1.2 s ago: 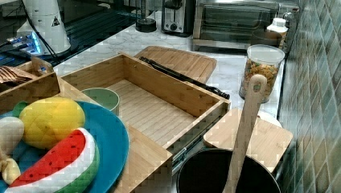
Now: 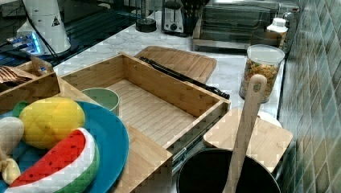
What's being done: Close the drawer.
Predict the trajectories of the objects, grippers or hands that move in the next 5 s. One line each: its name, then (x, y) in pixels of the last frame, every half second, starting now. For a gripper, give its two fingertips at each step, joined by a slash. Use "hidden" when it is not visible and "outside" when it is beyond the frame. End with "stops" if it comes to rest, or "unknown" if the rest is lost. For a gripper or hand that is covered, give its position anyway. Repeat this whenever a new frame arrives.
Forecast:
wooden drawer with black handle: (143, 107) (143, 107) (143, 107) (143, 107) (143, 107) (143, 107) (134, 112) (120, 120) (96, 134) (85, 141) (81, 143)
black robot gripper: (188, 33)/(192, 34) (194, 54)/(198, 55) (193, 66)/(197, 67) (190, 75)/(194, 76) (188, 81)/(192, 82) (189, 82)/(193, 83) (182, 87)/(186, 88) (171, 93)/(174, 95) (152, 104)/(155, 106) (141, 110)/(145, 111) (136, 113)/(140, 115)

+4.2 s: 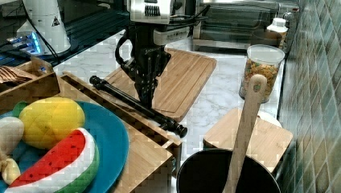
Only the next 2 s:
wooden drawer with black handle: (88, 139) (84, 142) (80, 144) (76, 147) (76, 147)
black robot gripper: (144, 108)/(148, 109) (139, 111)/(143, 113) (134, 115)/(137, 117) (129, 117)/(133, 119) (129, 117)/(133, 119)

